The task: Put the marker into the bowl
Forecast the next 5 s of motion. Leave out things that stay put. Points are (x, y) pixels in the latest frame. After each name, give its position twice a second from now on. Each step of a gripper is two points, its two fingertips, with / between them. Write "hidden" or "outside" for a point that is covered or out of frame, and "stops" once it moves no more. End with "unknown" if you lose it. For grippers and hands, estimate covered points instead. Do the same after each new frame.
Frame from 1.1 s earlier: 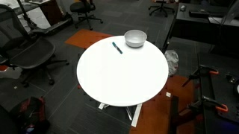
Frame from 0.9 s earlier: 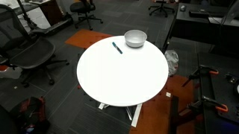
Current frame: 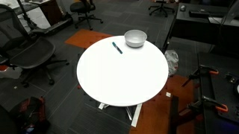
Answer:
gripper: outside outside (157, 4)/(152, 9) (140, 19)/(132, 25) (132, 26)/(122, 32) (126, 32)/(117, 37) (123, 37)/(114, 42) (122, 40)/(113, 45) (121, 43)/(112, 48) (120, 45)/(111, 50) (117, 47)/(113, 50)

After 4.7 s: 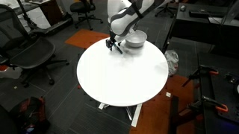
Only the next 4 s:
teal marker: (117, 48) (115, 49) (113, 44) (116, 35) (128, 26) (135, 25) (134, 29) (133, 37) (133, 40)
gripper: (119, 45)/(111, 50) (116, 48)/(113, 49) (114, 46)/(112, 47) (114, 34)/(112, 35) (128, 23)/(126, 25) (136, 23)/(134, 24) (135, 28)/(133, 29) (135, 31)/(133, 33) (137, 29)/(131, 34)

